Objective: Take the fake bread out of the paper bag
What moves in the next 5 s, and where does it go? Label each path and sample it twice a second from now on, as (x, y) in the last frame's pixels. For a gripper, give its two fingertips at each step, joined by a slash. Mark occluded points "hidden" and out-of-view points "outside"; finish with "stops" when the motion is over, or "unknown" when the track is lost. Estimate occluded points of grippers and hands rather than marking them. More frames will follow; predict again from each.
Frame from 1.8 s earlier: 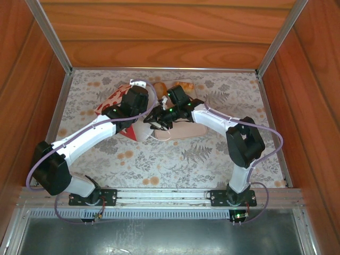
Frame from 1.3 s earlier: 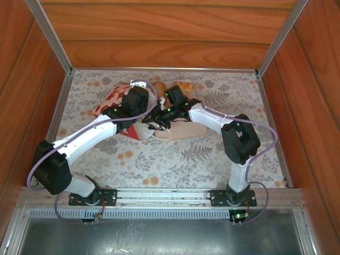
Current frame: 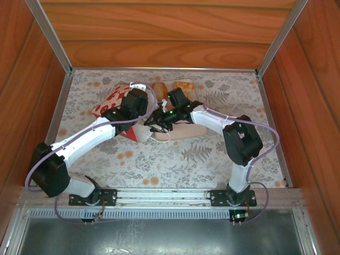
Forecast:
robot's left gripper: (138, 97)/(138, 97) (138, 98)/(138, 98) (138, 98)/(138, 98) (136, 99)/(136, 99) (127, 97)/(128, 97) (130, 98)/(130, 98) (132, 98)/(132, 98) (134, 99)/(134, 99) (134, 99)/(135, 99) (134, 99)/(134, 99) (131, 97)/(131, 97)
robot's right gripper: (145, 125)/(150, 130) (143, 125)/(149, 131) (140, 125)/(145, 130) (143, 129)/(146, 131) (147, 128)/(150, 130) (148, 129)/(154, 133) (150, 131)/(156, 135) (147, 129)/(154, 133) (145, 129)/(151, 132) (147, 130)/(150, 132) (152, 127)/(155, 129)

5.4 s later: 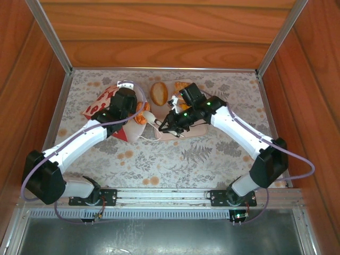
white-tipped tongs: (161, 124) (179, 116) (180, 120) (181, 123) (181, 126) (179, 128) (177, 131) (178, 132) (181, 133) (182, 136) (182, 136)
large orange-brown croissant: (141, 113) (157, 97) (161, 102) (164, 107) (166, 112) (163, 116) (161, 119) stops
robot's right gripper: (160, 130)/(163, 131) (175, 123)/(178, 125) (183, 129)/(186, 131) (181, 129)/(183, 131) (179, 129)/(181, 132) (176, 133)/(178, 136) (175, 135)/(177, 138) (175, 136)/(179, 142) (178, 137)/(183, 142) (180, 140)/(183, 143) (175, 141)/(179, 144)

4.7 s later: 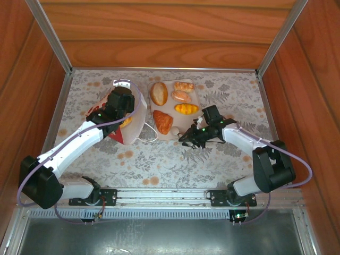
white-tipped tongs: (182, 137) (181, 136) (178, 123) (158, 124) (147, 127) (141, 127) (139, 127) (138, 126) (137, 123) (140, 124) (145, 122)
small yellow croissant: (125, 121) (125, 121) (126, 122) (126, 122) (126, 121) hidden hidden hidden hidden hidden (131, 112)
robot's right gripper: (179, 141)/(182, 144) (176, 141)/(179, 144) (177, 129)/(181, 131) (156, 129)/(161, 131) (145, 133)/(152, 135) (141, 134)/(149, 136) (139, 134)/(147, 137) (136, 129)/(144, 132) (135, 128)/(141, 131) (138, 128)/(142, 130) (143, 127)/(147, 129)

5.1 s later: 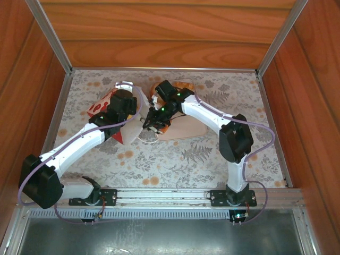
white-tipped tongs: (146, 122) (151, 121) (164, 120) (179, 118) (188, 117) (184, 117) (182, 118) (181, 118) (181, 119) (182, 117) (183, 114)
small yellow croissant: (131, 112) (135, 109) (149, 105) (165, 101) (175, 99) (173, 102) (170, 103) (170, 104) stops
robot's right gripper: (144, 127)/(148, 129) (148, 126)/(152, 127) (159, 129)/(163, 129) (174, 124)/(178, 126) (185, 125)/(188, 127) (180, 122)/(183, 124) (177, 120)/(179, 122) (176, 122)/(178, 124) (175, 123)/(179, 126) (178, 125)/(183, 129) (180, 119)/(185, 122)

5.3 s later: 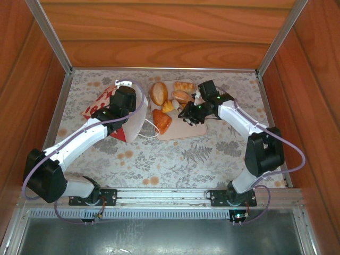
red and white paper bag: (118, 112) (118, 112) (118, 112) (118, 112) (120, 112) (122, 112) (124, 112) stops
white-tipped tongs: (183, 113) (184, 115) (185, 118) (180, 117) (167, 110) (160, 115) (153, 120) (151, 120) (152, 117) (148, 116) (141, 118)
robot's left gripper: (124, 94)/(124, 94) (124, 94)/(124, 94) (124, 94)/(124, 94) (124, 93)/(124, 93) (126, 94)/(126, 94) (128, 93)/(128, 93) (131, 94)/(131, 94) (133, 95)/(133, 95) stops
robot's right gripper: (178, 117)/(183, 120) (179, 125)/(183, 128) (180, 124)/(184, 127) (183, 121)/(187, 123) (164, 117)/(169, 119) (147, 127)/(152, 128) (148, 127)/(154, 128) (146, 125)/(153, 126) (148, 118)/(154, 119) (142, 120)/(148, 122) (136, 123)/(143, 125)

